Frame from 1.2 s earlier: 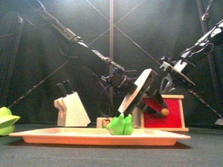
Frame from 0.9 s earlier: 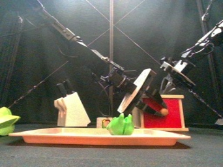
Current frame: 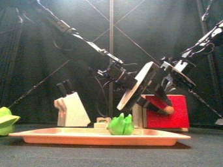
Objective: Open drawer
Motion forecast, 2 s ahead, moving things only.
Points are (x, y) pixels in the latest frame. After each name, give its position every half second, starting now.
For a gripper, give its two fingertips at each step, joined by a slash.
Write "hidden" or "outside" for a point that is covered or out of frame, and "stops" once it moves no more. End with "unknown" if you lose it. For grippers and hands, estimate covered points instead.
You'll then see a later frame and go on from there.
red wooden drawer with round knob: (165, 112) (169, 111) (171, 112) stops
left gripper: (167, 113)/(172, 106) (171, 112)/(176, 104) (185, 97)/(190, 87) (181, 107)/(193, 89) (190, 115)/(199, 97)

